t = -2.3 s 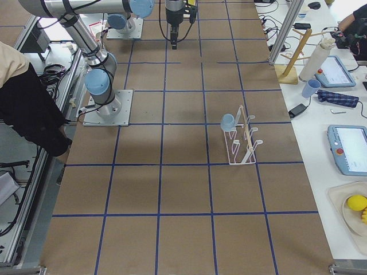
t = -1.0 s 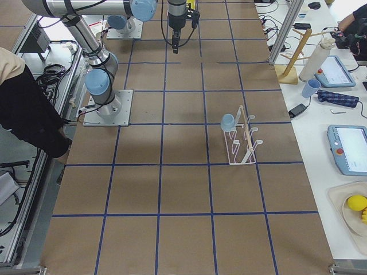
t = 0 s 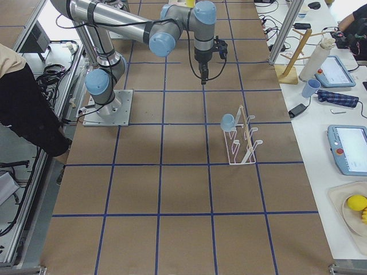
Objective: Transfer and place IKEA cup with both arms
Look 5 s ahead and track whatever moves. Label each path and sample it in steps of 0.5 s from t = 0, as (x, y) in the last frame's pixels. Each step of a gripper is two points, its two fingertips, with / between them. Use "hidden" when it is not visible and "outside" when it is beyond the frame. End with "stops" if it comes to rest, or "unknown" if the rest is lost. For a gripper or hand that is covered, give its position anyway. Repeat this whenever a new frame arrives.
light blue cup: (228, 123) (228, 123) (228, 123) (228, 123) (228, 123) (228, 123) (228, 123) (227, 122) (226, 120) (224, 118) (222, 113)
robot's right gripper: (201, 70)/(203, 84) (208, 88)/(214, 102) (214, 102)/(223, 115) (220, 110)/(230, 122) (222, 113)/(232, 126) (221, 115)/(231, 128) (222, 116)/(230, 128) (223, 118)/(230, 127) (225, 116)/(232, 125) (222, 112)/(229, 121) (217, 108)/(224, 117)

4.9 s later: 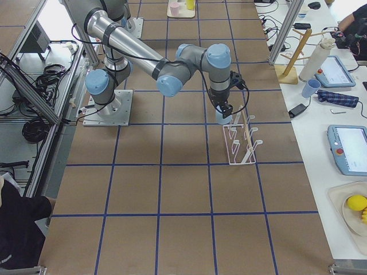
light blue cup: (223, 116) (214, 93) (206, 72) hidden hidden hidden hidden hidden hidden hidden hidden
robot's left gripper: outside outside outside outside outside (186, 3)/outside (189, 6)/outside (188, 7)/outside (188, 5)/outside (188, 3)/outside outside
robot's right gripper: (218, 109)/(225, 118) (210, 94)/(217, 103) (203, 62)/(206, 73) (199, 24)/(199, 36) outside/(196, 12) outside/(194, 8) outside/(191, 6) outside/(188, 2) stops

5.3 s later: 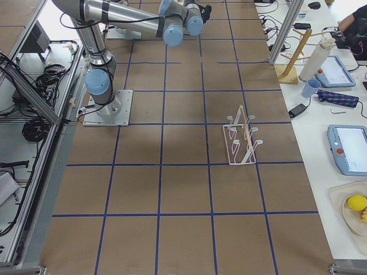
robot's left gripper: outside outside outside (181, 2)/(181, 2) (186, 1)/(186, 1) outside (192, 2)/(192, 2) (191, 4)/(191, 4) stops
robot's right gripper: outside/(186, 0) outside/(187, 4) outside/(196, 16) (199, 13)/(191, 31) (186, 32)/(180, 47) (183, 42)/(180, 54) (185, 46)/(181, 58) (183, 41)/(181, 53) stops

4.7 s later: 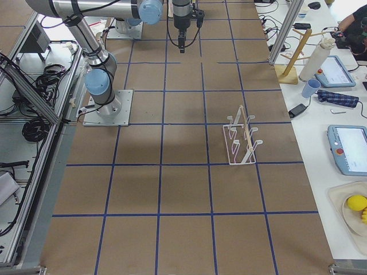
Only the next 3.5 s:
robot's left gripper: (191, 5)/(191, 5) (191, 5)/(191, 6) (191, 6)/(191, 6) (191, 5)/(190, 7) (193, 2)/(192, 4) outside outside outside

